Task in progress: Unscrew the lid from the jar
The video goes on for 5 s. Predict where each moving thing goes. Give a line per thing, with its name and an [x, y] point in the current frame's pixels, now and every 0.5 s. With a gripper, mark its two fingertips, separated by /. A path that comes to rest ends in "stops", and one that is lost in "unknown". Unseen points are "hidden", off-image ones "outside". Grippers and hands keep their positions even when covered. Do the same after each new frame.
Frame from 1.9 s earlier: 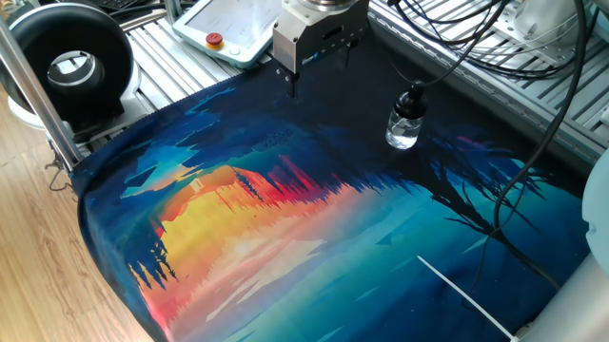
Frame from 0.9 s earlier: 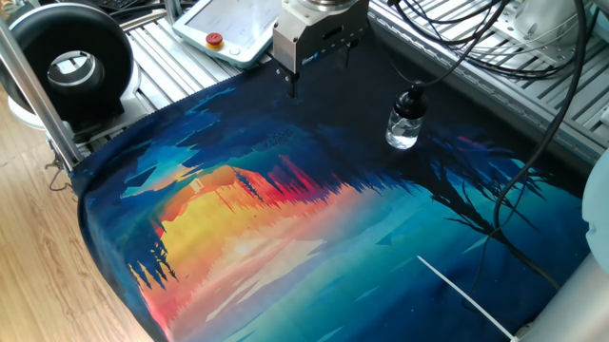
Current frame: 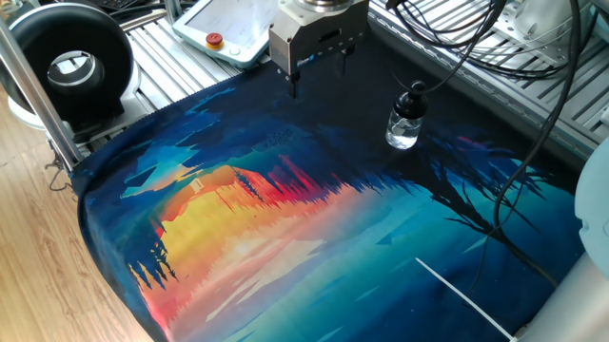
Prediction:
robot gripper: [293, 99]/[343, 75] [299, 96]/[337, 78] [309, 92]/[328, 83] [315, 89]/[322, 85] [316, 88]/[322, 85] [316, 88]/[322, 85] [319, 88]/[325, 85] [332, 88]/[338, 85] [338, 86]/[344, 84] [338, 78]/[343, 75] [339, 71]/[343, 68]

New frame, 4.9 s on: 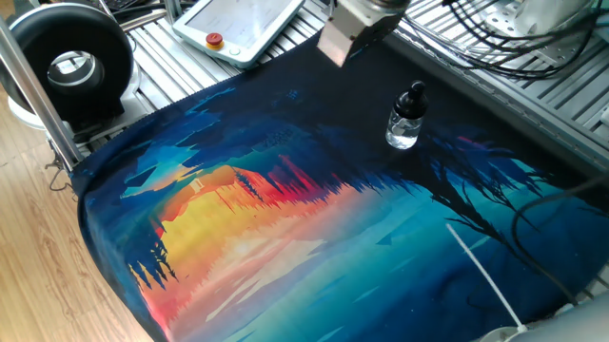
robot gripper: [338, 72]/[343, 69] [343, 67]/[346, 63] [346, 63]/[348, 59] [354, 69]/[356, 65] [363, 75]/[364, 71] [358, 72]/[360, 68] [362, 71]/[364, 67] [401, 86]/[403, 83] [429, 104]/[431, 100] [435, 111]/[437, 107] [434, 108]/[436, 104]

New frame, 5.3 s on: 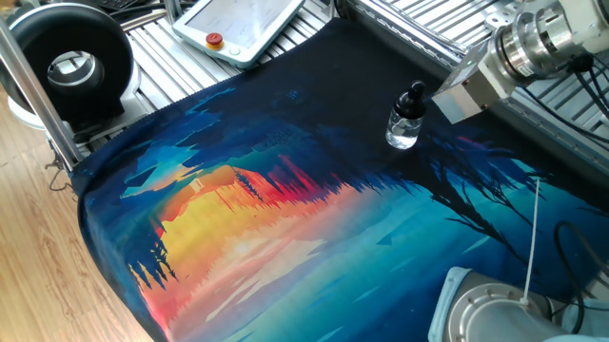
robot gripper: [432, 105]/[434, 101] [435, 103]/[437, 99] [433, 102]/[435, 98] [431, 97]/[433, 94] [429, 93]/[431, 89] [420, 85]/[422, 82] [411, 81]/[413, 78] [405, 86]/[407, 83] [402, 93]/[404, 89] stops

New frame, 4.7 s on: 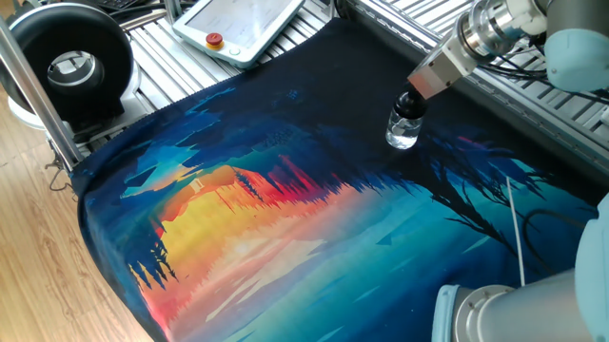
robot gripper: [406, 95]/[408, 91] [406, 95]/[408, 91] [405, 95]/[407, 91] [406, 94]/[408, 91] [406, 95]/[407, 91] [408, 95]/[409, 91] [412, 93]/[412, 89] [413, 90]/[414, 86] [418, 92]/[418, 88] [420, 93]/[420, 88] [408, 87]/[408, 83]

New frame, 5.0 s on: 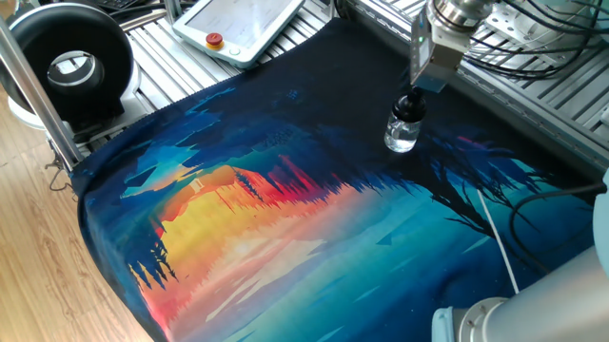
robot gripper: [408, 87]/[408, 83] [400, 85]/[401, 81] [410, 91]/[411, 87] [417, 94]/[418, 89] [416, 87]/[417, 82] [416, 80]/[416, 75] [417, 81]/[416, 76] [418, 82]/[417, 76] [418, 91]/[415, 77] [417, 99]/[413, 78] [414, 106]/[409, 76]

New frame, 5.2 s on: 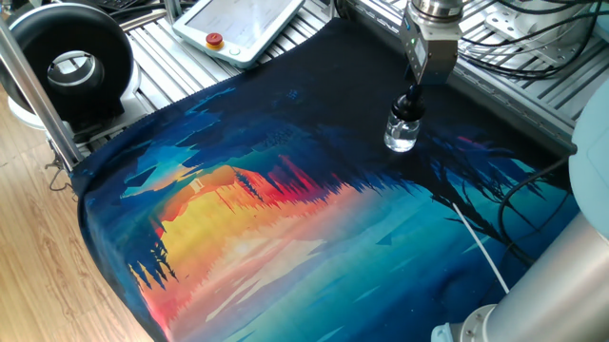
robot gripper: [414, 106]/[409, 76] [415, 106]/[410, 78] [414, 101]/[412, 86] [414, 99]/[412, 91] stops

